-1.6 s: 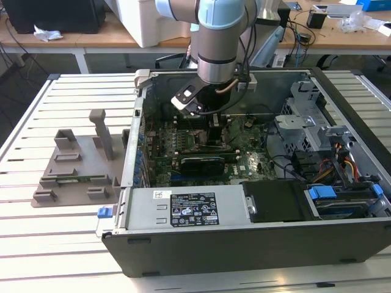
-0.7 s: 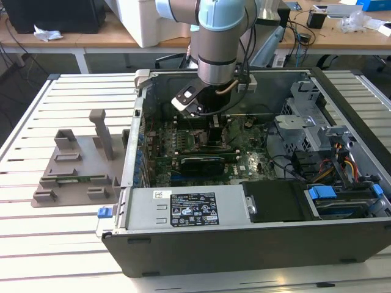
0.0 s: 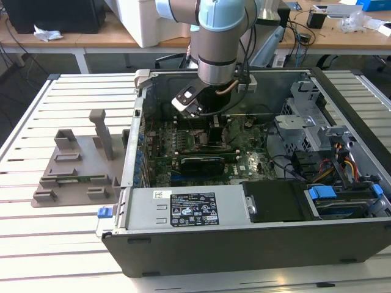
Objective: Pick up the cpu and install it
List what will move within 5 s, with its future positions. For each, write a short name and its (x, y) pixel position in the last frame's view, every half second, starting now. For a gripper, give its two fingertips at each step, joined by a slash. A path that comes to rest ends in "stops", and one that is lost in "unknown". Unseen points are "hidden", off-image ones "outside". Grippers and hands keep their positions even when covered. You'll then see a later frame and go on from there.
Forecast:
gripper: (211, 147)/(208, 133) (209, 147)/(206, 133) (209, 146)/(206, 133) (208, 146)/(206, 132) (209, 143)/(206, 130) (208, 141)/(207, 132) (208, 139)/(207, 136) (208, 139)/(208, 139) (208, 140)/(207, 140) (211, 135)/(211, 135) (212, 131)/(212, 130)

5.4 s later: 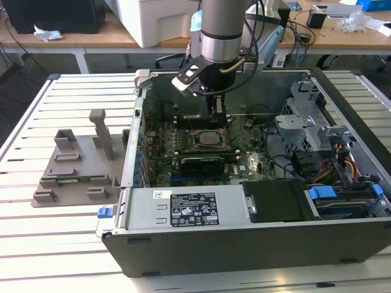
gripper: (212, 127)/(212, 127) (212, 125)/(212, 124) (213, 120)/(213, 120) (213, 116)/(213, 116) (214, 111)/(214, 111) (214, 106)/(214, 105) (214, 105)/(214, 104) (214, 105)/(214, 104) (214, 105)/(214, 104) (217, 105)/(217, 104) (222, 104)/(222, 104)

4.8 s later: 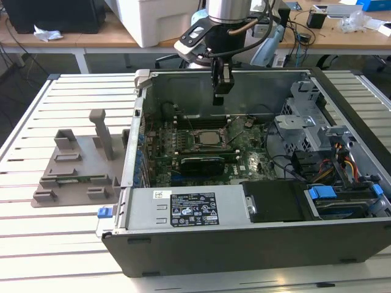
gripper: (219, 104)/(218, 104) (227, 104)/(227, 104) (233, 103)/(233, 103) (241, 103)/(241, 103) (246, 102)/(246, 102) (251, 103)/(251, 102) (252, 107)/(252, 106) (252, 110)/(252, 110) (252, 112)/(252, 112) (252, 113)/(252, 113) (251, 115)/(251, 115)

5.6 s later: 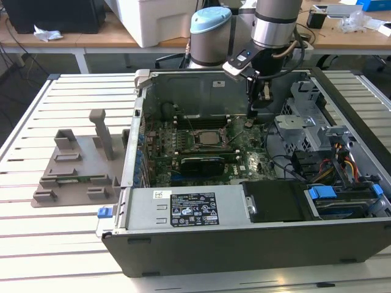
metal CPU socket retention plate: (234, 130) (234, 130) (234, 130) (234, 130) (234, 130) (233, 130) (232, 129) (229, 127) stops
gripper: (251, 117)/(251, 116) (251, 118)/(251, 117) (250, 119)/(250, 119) (250, 120)/(250, 120) (250, 121)/(250, 121) (248, 122)/(248, 122) (244, 123)/(244, 123) (241, 123)/(241, 123) stops

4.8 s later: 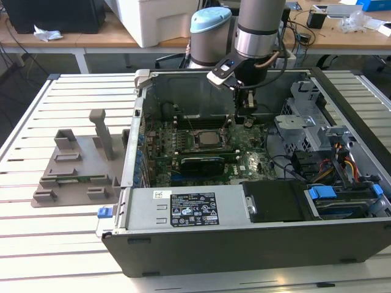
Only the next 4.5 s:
metal CPU socket retention plate: (226, 127) (226, 126) (224, 126) (223, 126) (220, 127) (209, 137) stops
gripper: (238, 123)/(238, 123) (237, 123)/(237, 123) (235, 123)/(235, 123) (232, 123)/(232, 123) (230, 123)/(230, 123) (227, 123)/(227, 123) (226, 124)/(226, 124) (225, 124)/(225, 124) (223, 125)/(223, 125) (221, 125)/(221, 125)

